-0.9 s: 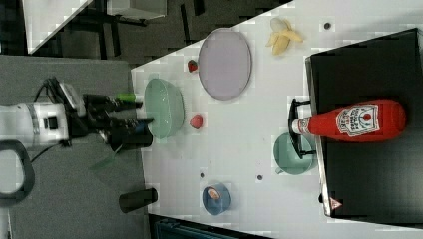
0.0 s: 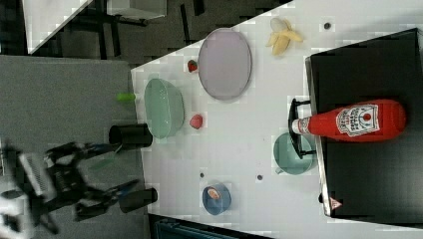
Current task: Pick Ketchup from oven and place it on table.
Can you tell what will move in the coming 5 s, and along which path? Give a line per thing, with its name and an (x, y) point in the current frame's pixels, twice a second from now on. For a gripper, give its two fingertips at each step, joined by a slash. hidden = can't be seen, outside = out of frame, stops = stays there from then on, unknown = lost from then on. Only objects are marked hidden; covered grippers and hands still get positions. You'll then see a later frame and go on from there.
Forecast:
red ketchup bottle: (354, 121) (354, 121) (354, 121) (354, 122) (355, 125) (357, 128) (355, 121) (290, 107) (192, 103) (177, 114) (200, 132)
black robot gripper: (119, 147)/(139, 181) (216, 121)/(233, 164) (283, 113)/(294, 160) (343, 106)/(348, 157) (351, 107)/(353, 153) (358, 109)/(358, 150) (355, 101)/(355, 142) (290, 85)/(297, 128) (185, 86)/(204, 118) (169, 100)/(189, 125) (195, 121)/(210, 139)

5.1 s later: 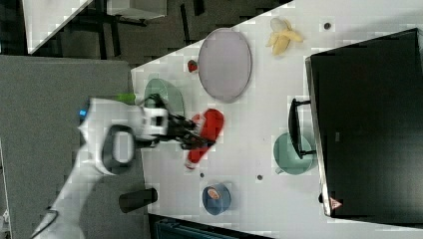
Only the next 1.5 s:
red ketchup bottle: (206, 137) (242, 130) (263, 126) (262, 127)
black robot gripper: (201, 126)/(215, 143) (230, 124)/(243, 144) (227, 117)/(240, 139) (176, 104)/(192, 127)

